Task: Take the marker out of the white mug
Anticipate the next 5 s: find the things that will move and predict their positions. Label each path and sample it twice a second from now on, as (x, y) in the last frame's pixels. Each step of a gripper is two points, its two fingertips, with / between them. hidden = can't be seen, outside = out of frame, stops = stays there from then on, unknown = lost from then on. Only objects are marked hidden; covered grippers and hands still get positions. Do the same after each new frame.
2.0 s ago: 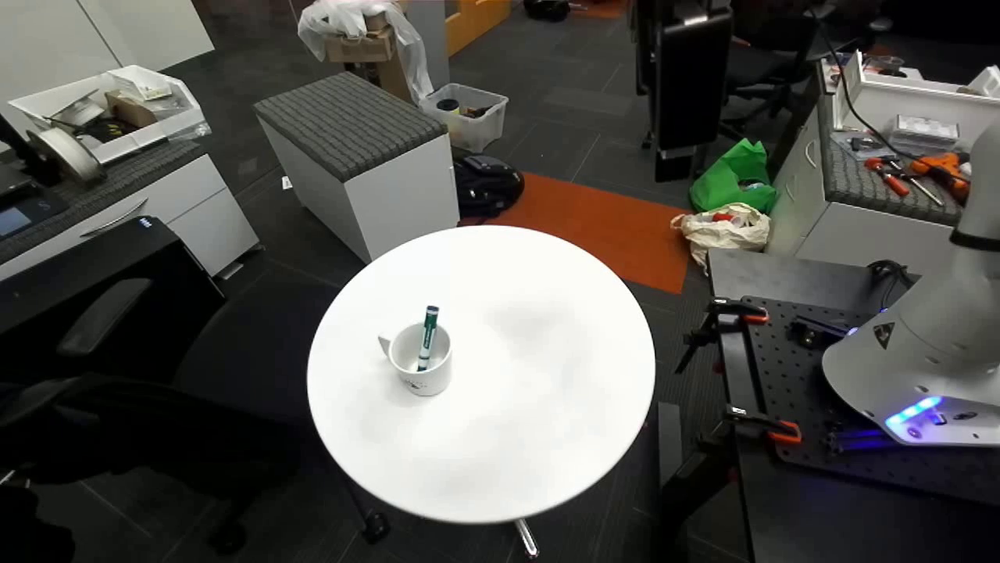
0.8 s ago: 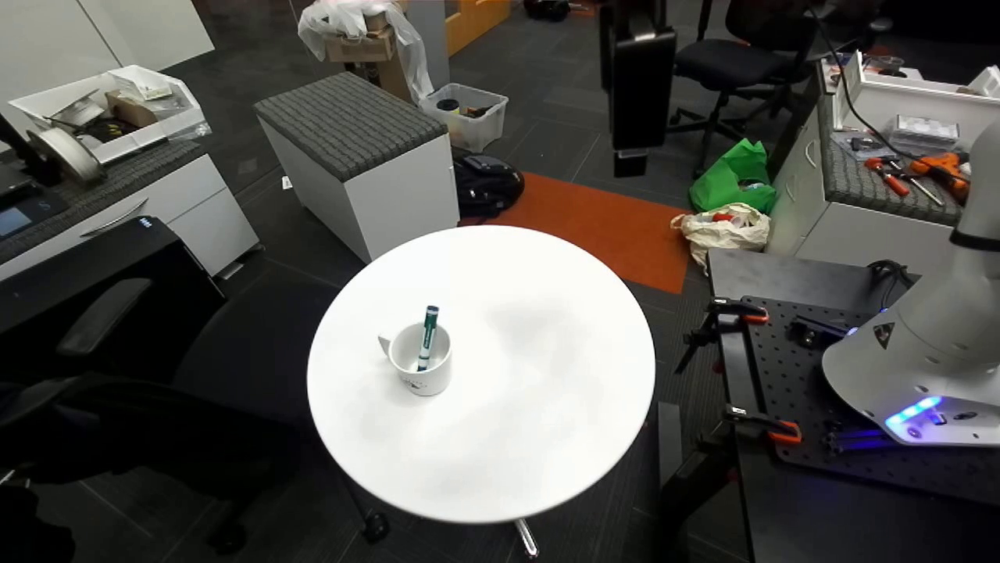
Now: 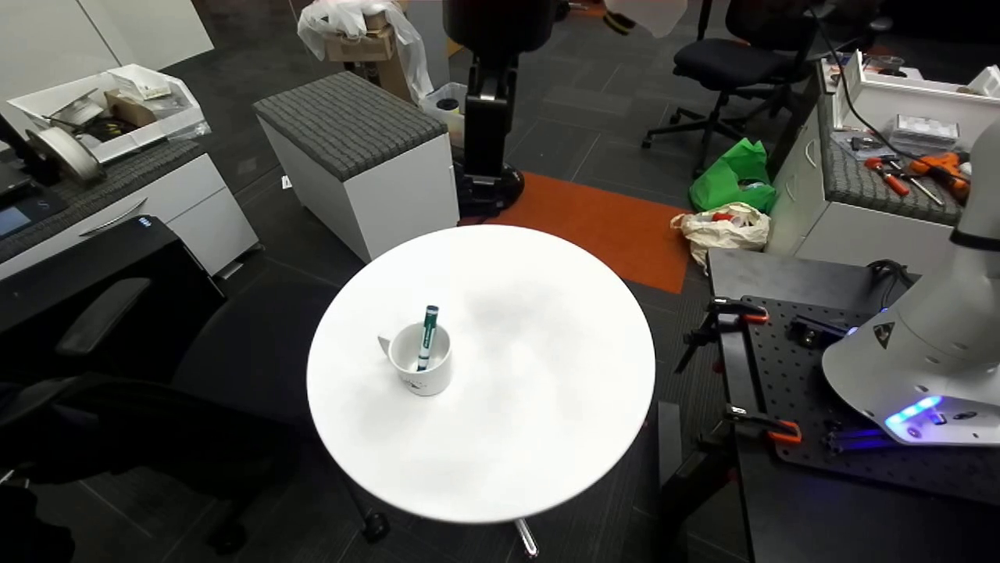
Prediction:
gripper: (489, 134)/(481, 195) (464, 180)/(455, 233) (455, 206)/(444, 250) (460, 222)/(449, 259) (460, 240)/(451, 273) (445, 245)/(431, 275) (426, 264)/(411, 294) (424, 278)/(407, 307) (427, 291)/(410, 319) (428, 299)/(409, 327) (427, 309)/(410, 336)

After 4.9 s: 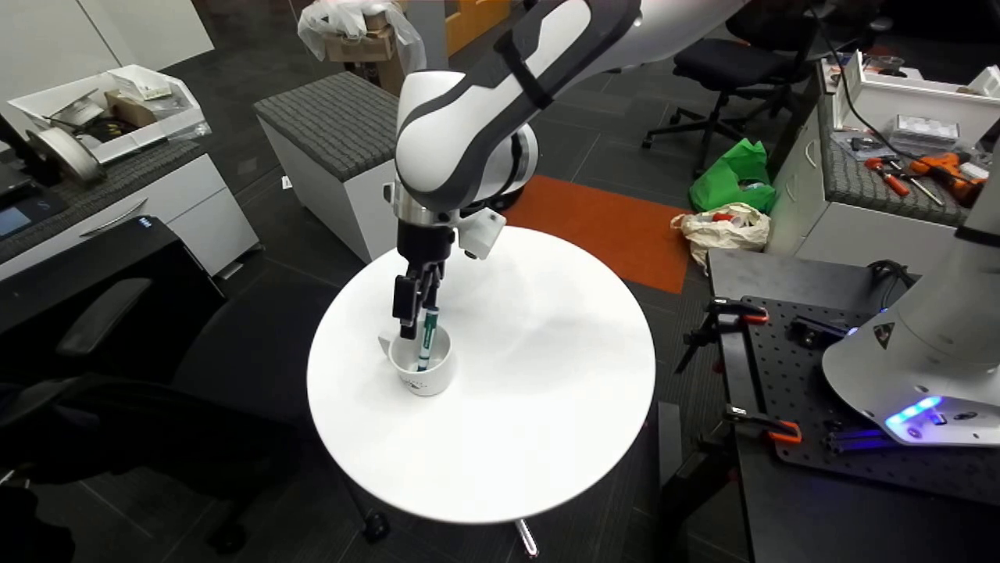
green and white marker: (427, 344) (425, 347) (423, 350) (423, 350) (424, 350) (426, 350) (424, 344) (403, 305) (423, 225) (452, 226) (481, 239)
gripper: (428, 308)/(410, 335) (422, 323)/(412, 338) (424, 319)/(411, 338) (427, 314)/(410, 338) (429, 317)/(413, 338) (429, 324)/(423, 331) (431, 316)/(425, 323) (411, 273)/(404, 279) (428, 199)/(420, 205) (481, 176)/(473, 183) (501, 207)/(495, 218)

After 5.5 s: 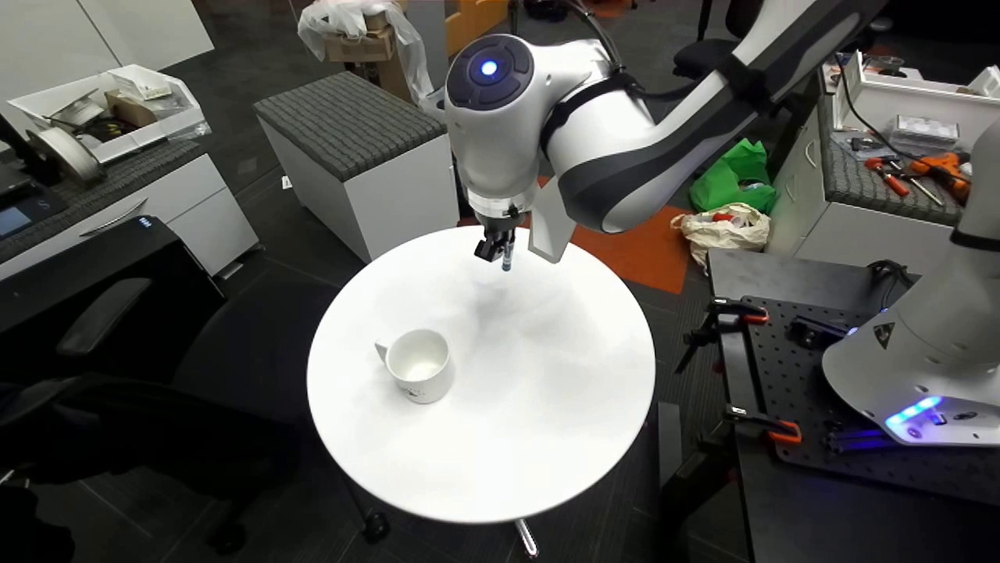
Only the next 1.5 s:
green and white marker: (508, 252) (514, 285) (516, 296) (516, 296)
gripper: (506, 237)/(501, 248) (504, 237)/(491, 264) (496, 224)/(471, 268) (470, 220)/(440, 264)

